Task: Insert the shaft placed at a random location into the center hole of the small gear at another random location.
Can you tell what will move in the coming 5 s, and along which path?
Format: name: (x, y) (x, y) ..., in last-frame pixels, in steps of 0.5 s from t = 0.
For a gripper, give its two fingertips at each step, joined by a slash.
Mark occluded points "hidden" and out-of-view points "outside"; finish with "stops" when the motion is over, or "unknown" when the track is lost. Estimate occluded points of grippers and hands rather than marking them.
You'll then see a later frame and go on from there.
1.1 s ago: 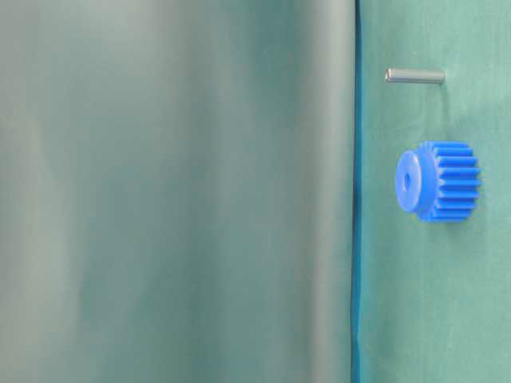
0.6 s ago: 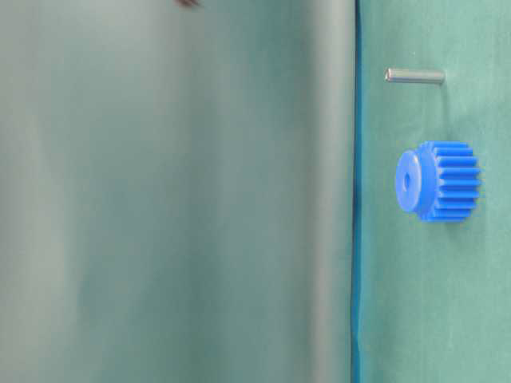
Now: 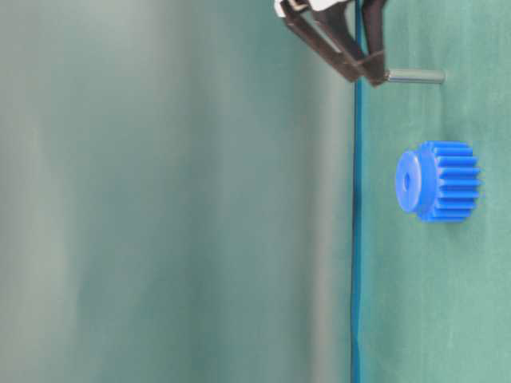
silver metal shaft: (415, 76) (416, 77) (410, 80) (344, 92) (330, 156) (361, 191) (378, 189) (373, 185) (368, 182) (370, 185) (372, 185)
black robot gripper: (378, 82)/(354, 79) (398, 81)/(387, 78) (394, 82)/(387, 80) (327, 94)/(321, 91) (311, 158)/(305, 155) (341, 196)/(336, 191) (358, 194)/(353, 190) (351, 191)/(346, 186) (345, 188)/(340, 184) (348, 190)/(342, 186) (350, 190)/(344, 186)

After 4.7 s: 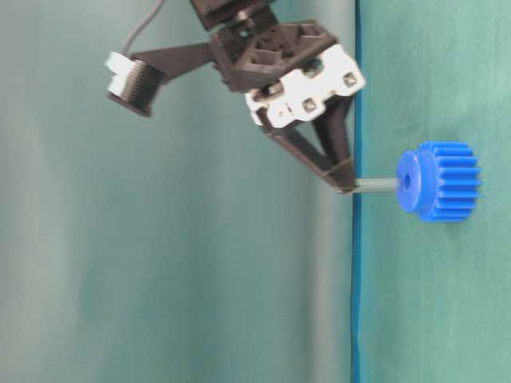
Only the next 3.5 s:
silver metal shaft: (371, 186) (372, 184) (398, 181) (426, 180) stops
black robot gripper: (349, 191)/(343, 188) (350, 189)/(345, 185) (373, 187)/(369, 182) (399, 185)/(394, 180) (385, 179)/(379, 175) (335, 158)/(325, 155) (284, 137)/(270, 136) (258, 126)/(242, 125)

